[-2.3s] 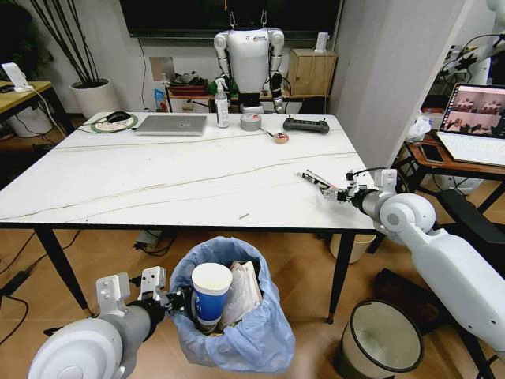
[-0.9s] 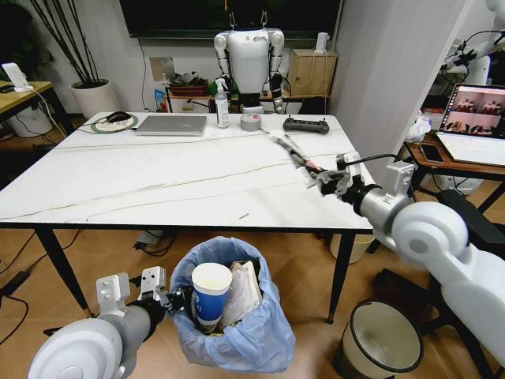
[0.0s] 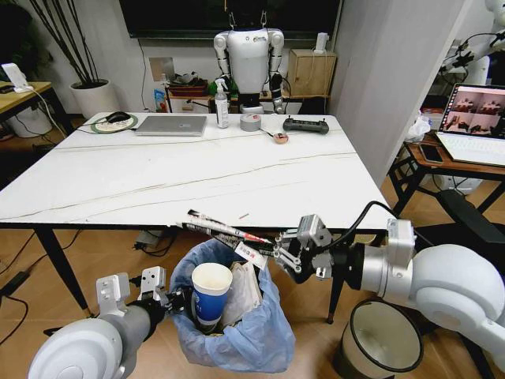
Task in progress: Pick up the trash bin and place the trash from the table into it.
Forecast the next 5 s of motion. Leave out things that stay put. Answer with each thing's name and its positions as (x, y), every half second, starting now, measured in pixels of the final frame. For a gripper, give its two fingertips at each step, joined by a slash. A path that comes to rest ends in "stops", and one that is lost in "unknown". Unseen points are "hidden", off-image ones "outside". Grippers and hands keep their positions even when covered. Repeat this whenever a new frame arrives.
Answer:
long black and white wrapper: (225, 235) (219, 254) (229, 265) (229, 267) stops
robot's right gripper: (250, 244)/(250, 244) (245, 264)/(243, 268) (251, 256)/(240, 279) (278, 192)/(249, 213) (356, 180)/(321, 183) (387, 198)/(349, 196) (385, 198)/(348, 196) (385, 199)/(348, 197) (389, 199)/(351, 198) (389, 205)/(351, 202) (391, 209)/(353, 206)

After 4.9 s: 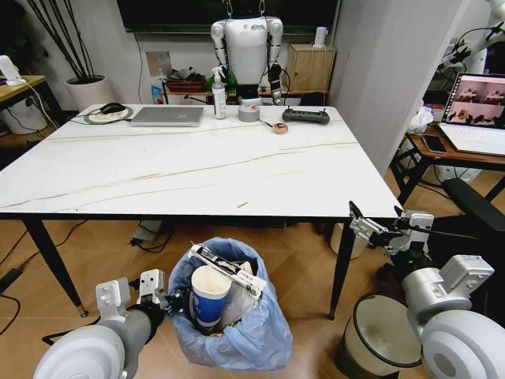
robot's right gripper: (392, 208)/(354, 205) (391, 211)/(354, 207) (392, 212)/(355, 208) (390, 223)/(350, 220) (387, 225)/(348, 223) (387, 226)/(348, 223) (388, 227)/(349, 224) stops

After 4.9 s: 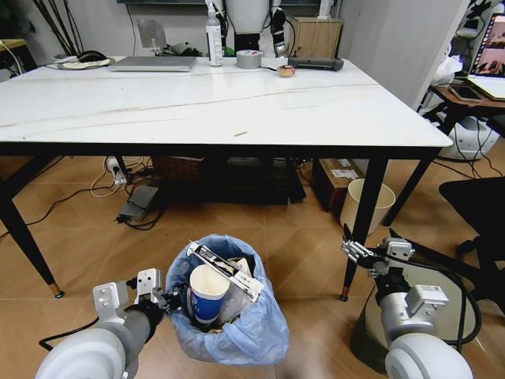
trash bin with blue liner: (226, 300) (227, 299) (227, 299) (227, 299) (225, 299) (211, 301) (194, 310) (190, 315) (188, 319) stops
long black and white wrapper: (226, 269) (226, 268) (226, 268) (226, 268) (224, 268) (211, 273) (193, 284) (190, 288) (188, 292) stops
blue and white paper cup: (208, 294) (209, 293) (209, 292) (208, 293) (207, 293) (195, 296) (181, 306) (179, 311) (177, 314) stops
robot's left gripper: (182, 286)/(182, 286) (182, 285)/(182, 285) (183, 285)/(183, 285) (182, 285)/(182, 285) (181, 285)/(181, 285) (169, 289)/(169, 289) (155, 302)/(155, 302) (151, 308)/(151, 308) (151, 311)/(151, 311) (149, 313)/(149, 313) (147, 314)/(151, 313)

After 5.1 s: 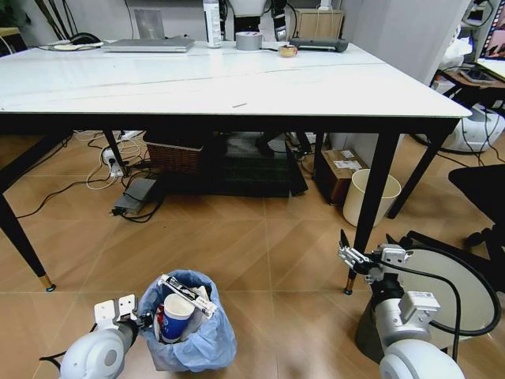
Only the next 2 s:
robot's left gripper: (145, 315)/(152, 312) (135, 315)/(160, 307) (122, 271)/(156, 270) (115, 235)/(154, 239) (113, 227)/(153, 232)
robot's right gripper: (383, 236)/(345, 233) (383, 237)/(344, 234) (383, 238)/(344, 234) (376, 235)/(338, 230) (355, 235)/(320, 231)

